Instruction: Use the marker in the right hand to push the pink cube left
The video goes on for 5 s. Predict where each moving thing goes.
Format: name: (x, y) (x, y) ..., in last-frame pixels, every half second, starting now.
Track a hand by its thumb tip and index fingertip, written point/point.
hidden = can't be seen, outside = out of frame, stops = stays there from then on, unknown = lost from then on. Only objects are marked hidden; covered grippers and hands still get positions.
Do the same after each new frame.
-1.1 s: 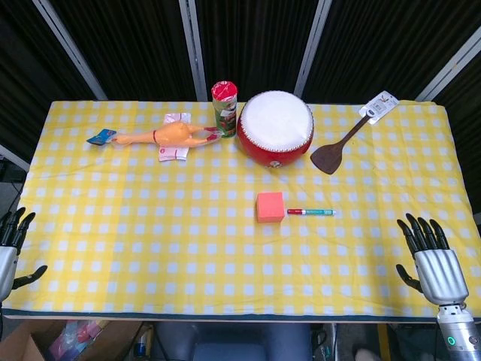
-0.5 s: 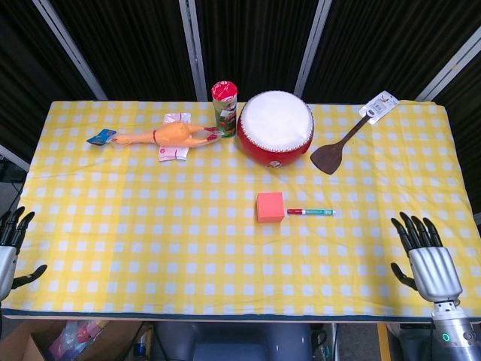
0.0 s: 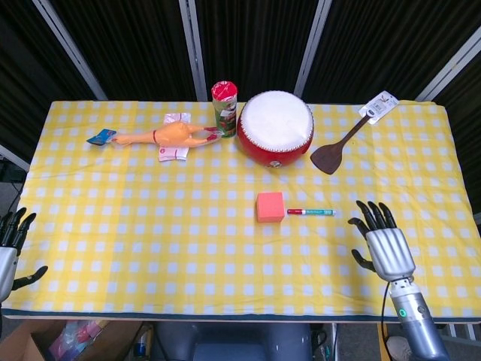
pink cube: (270, 208) (270, 208) (270, 208) (270, 208) (270, 208) (270, 208) (270, 208) (270, 208) (269, 208) (257, 209) (250, 210)
green marker with red cap: (311, 212) (311, 212) (311, 212) (311, 212) (309, 213) (309, 211) (312, 207) (314, 205) (308, 206) (294, 209) (289, 210)
right robot hand: (353, 250)/(349, 222) (323, 230)/(319, 205) (317, 222)/(315, 200) (316, 219)/(315, 201) (312, 218)/(312, 207) (312, 214)/(313, 206) (316, 210)/(316, 203) (318, 208)/(318, 202) (312, 209)/(311, 202) (297, 212)/(296, 205) (293, 213)/(292, 206)

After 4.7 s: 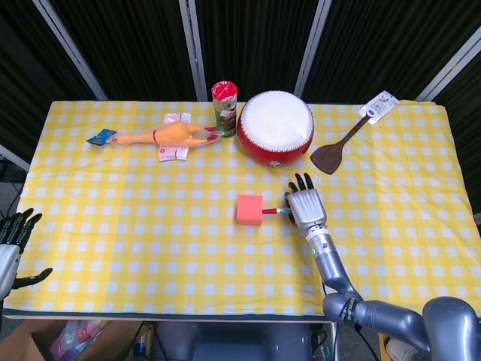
pink cube: (250, 210) (250, 210) (240, 213) (230, 215) (228, 216) (219, 216) (202, 217) (198, 217) stops
green marker with red cap: (286, 211) (291, 210) (279, 211) (271, 212) (275, 214) (258, 218) (235, 224) (236, 221) (250, 218) (271, 211) (299, 210)
right robot hand: (290, 214)/(289, 207) (295, 213)/(294, 206) (283, 214)/(282, 207) (275, 215)/(274, 208) (279, 217)/(278, 209) (263, 220)/(261, 213) (240, 226)/(238, 219) (241, 224)/(239, 217) (255, 221)/(253, 214) (276, 214)/(274, 207) (303, 213)/(302, 205)

